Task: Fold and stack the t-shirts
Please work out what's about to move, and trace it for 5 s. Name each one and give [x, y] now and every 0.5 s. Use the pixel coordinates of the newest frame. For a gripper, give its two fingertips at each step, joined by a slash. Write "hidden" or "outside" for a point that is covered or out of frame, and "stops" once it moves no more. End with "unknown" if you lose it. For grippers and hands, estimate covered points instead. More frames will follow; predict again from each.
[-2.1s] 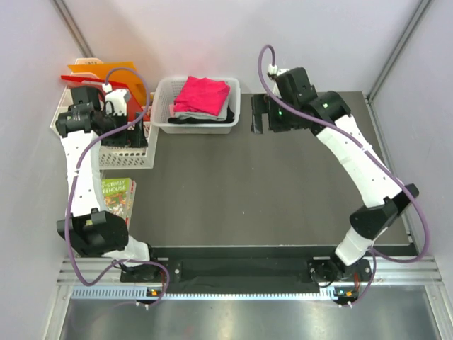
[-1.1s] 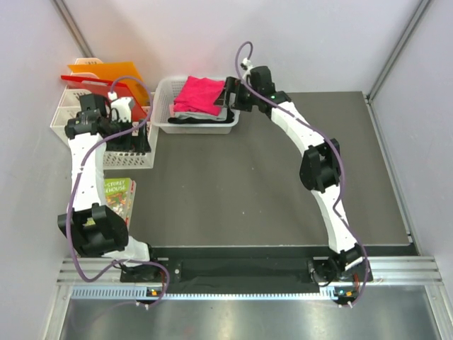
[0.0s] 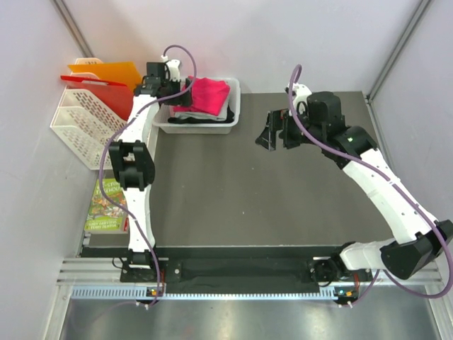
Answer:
pink t-shirt: [202, 96] [202, 96] [202, 96] [201, 95] [203, 105] [230, 164] [226, 179] [224, 186] stops
robot's left gripper: [173, 100]/[193, 103] [177, 104]/[197, 106] [179, 104]/[196, 106] [188, 100]/[188, 100] [205, 71]/[205, 71] [224, 147]/[224, 147] [221, 142]/[238, 155] [186, 132]/[209, 140] [167, 142]/[191, 145] [168, 170]/[191, 173] [163, 170]/[186, 173]
robot's right gripper: [257, 140]/[279, 134] [261, 143]/[283, 138] [264, 144]/[287, 139] [266, 148]/[288, 143] [271, 146]/[294, 140] [278, 139]/[302, 135] [278, 139]/[303, 135] [269, 135]/[294, 130] [255, 137]/[279, 132] [226, 161]/[247, 154] [220, 187]/[236, 180]

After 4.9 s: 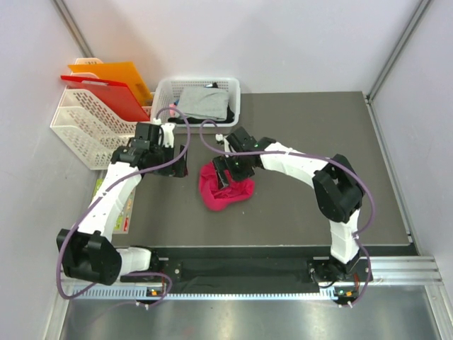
pink t-shirt: [224, 186] [227, 179] [235, 182] [244, 188] [250, 191] [250, 191] [250, 191] [250, 191] [246, 169] [241, 146] [244, 172]
robot's left gripper: [164, 170]/[187, 173] [164, 165]/[184, 167] [163, 148]/[185, 149] [169, 142]/[190, 143] [196, 144]/[215, 148] [208, 144]/[225, 149] [210, 148]/[222, 152] [215, 153]/[215, 153] [211, 145]/[211, 145] [180, 105]/[180, 105] [176, 139]/[176, 139]
robot's right gripper: [220, 188]/[236, 181] [221, 169]/[221, 169] [239, 117]/[239, 117] [269, 194]/[276, 191] [268, 186]/[289, 182] [272, 194]/[292, 192] [262, 189]/[279, 186] [261, 188]/[271, 186] [268, 179]/[268, 179] [305, 112]/[305, 112] [308, 165]/[308, 165]

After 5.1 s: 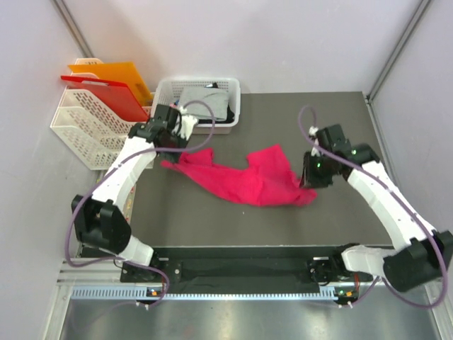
pink t-shirt: [244, 178] [242, 186] [241, 188] [241, 188] [241, 188] [241, 188] [241, 188] [236, 175] [230, 155] [231, 134] [235, 127]
robot's left gripper: [177, 160]/[177, 160] [167, 175]/[183, 187] [164, 176]/[179, 185] [169, 166]/[184, 174] [184, 162]/[198, 168] [194, 159]/[208, 166] [201, 161]/[201, 161] [186, 145]/[186, 145] [166, 116]/[166, 116] [154, 108]/[154, 108] [148, 88]/[148, 88]
robot's right gripper: [301, 186]/[305, 186] [288, 190]/[307, 190] [299, 189]/[316, 191] [300, 193]/[316, 195] [298, 193]/[314, 195] [296, 194]/[312, 197] [297, 196]/[310, 197] [300, 174]/[300, 174] [309, 141]/[309, 141] [318, 156]/[318, 156] [317, 141]/[317, 141]

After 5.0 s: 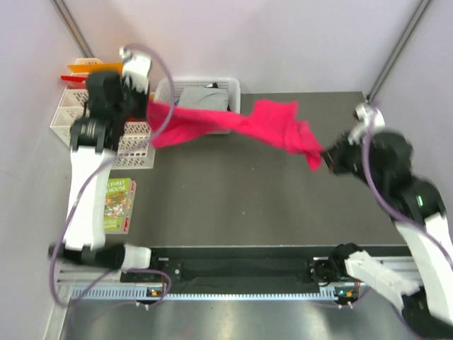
pink t-shirt: [235, 126] [205, 139] [232, 142] [242, 148] [251, 189] [241, 207] [233, 193] [230, 190] [230, 201] [230, 208] [231, 209]
robot's left gripper: [147, 99]/[147, 99] [157, 89]/[157, 89] [135, 79]/[135, 79] [119, 92]/[119, 92] [123, 133]/[123, 133] [157, 158]/[157, 158] [161, 135]/[161, 135] [160, 134]/[160, 134] [156, 156]/[156, 156] [157, 183]/[157, 183] [145, 181]/[163, 195]
robot's right gripper: [320, 149]/[320, 149] [309, 126]/[309, 126] [337, 113]/[337, 113] [385, 125]/[385, 125] [386, 153]/[386, 153] [331, 135]/[331, 135] [313, 131]/[313, 131] [309, 127]/[309, 127] [313, 157]/[313, 157] [313, 183]/[313, 183] [305, 181]/[320, 183]

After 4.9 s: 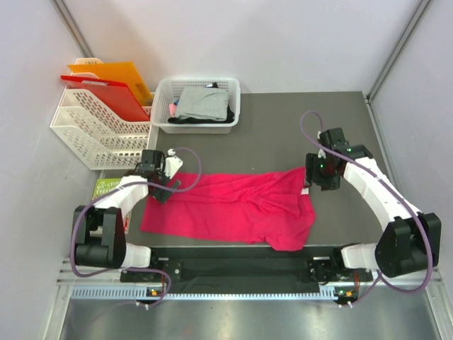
pink t-shirt: [231, 209] [231, 209] [231, 209] [232, 208] [235, 206] [243, 198] [251, 183] [256, 178] stops
robot's left gripper: [145, 183]/[163, 197] [153, 160]/[172, 173] [158, 170]/[175, 181] [159, 167]/[177, 178] [167, 169]/[183, 180] [181, 160]/[197, 171] [178, 146]/[194, 156] [164, 134]/[183, 146] [168, 189]/[184, 202] stops
robot's right gripper: [306, 187]/[321, 188] [288, 172]/[298, 173] [286, 181]/[295, 182] [288, 184]/[295, 185] [301, 177]/[307, 179] [307, 166]/[312, 167] [318, 150]/[322, 151] [309, 135]/[321, 140] [311, 195]/[326, 199] [309, 211]/[324, 215] [310, 209]/[323, 212]

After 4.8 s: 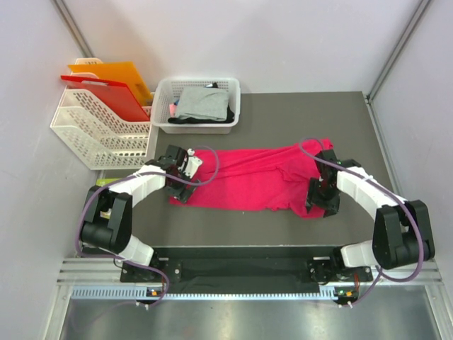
pink t-shirt: [256, 178] [255, 178] [254, 178] [253, 178] [253, 178] [253, 178] [251, 178] [250, 180] [246, 189] [247, 190] [253, 182]
robot's left gripper: [169, 189]/[185, 201] [167, 188]/[183, 200] [169, 189]/[182, 198] [167, 197]/[180, 206] [168, 206]/[179, 214] [168, 204]/[175, 208] [168, 201]/[173, 204] [172, 202]/[172, 202] [164, 201]/[164, 201] [165, 196]/[165, 196] [170, 171]/[170, 171]
robot's right gripper: [309, 212]/[323, 215] [310, 209]/[322, 212] [314, 211]/[314, 211] [316, 210]/[316, 210] [316, 210]/[316, 210] [316, 208]/[316, 208] [315, 205]/[315, 205] [316, 206]/[316, 206] [315, 216]/[315, 216] [316, 209]/[316, 209] [314, 191]/[314, 191]

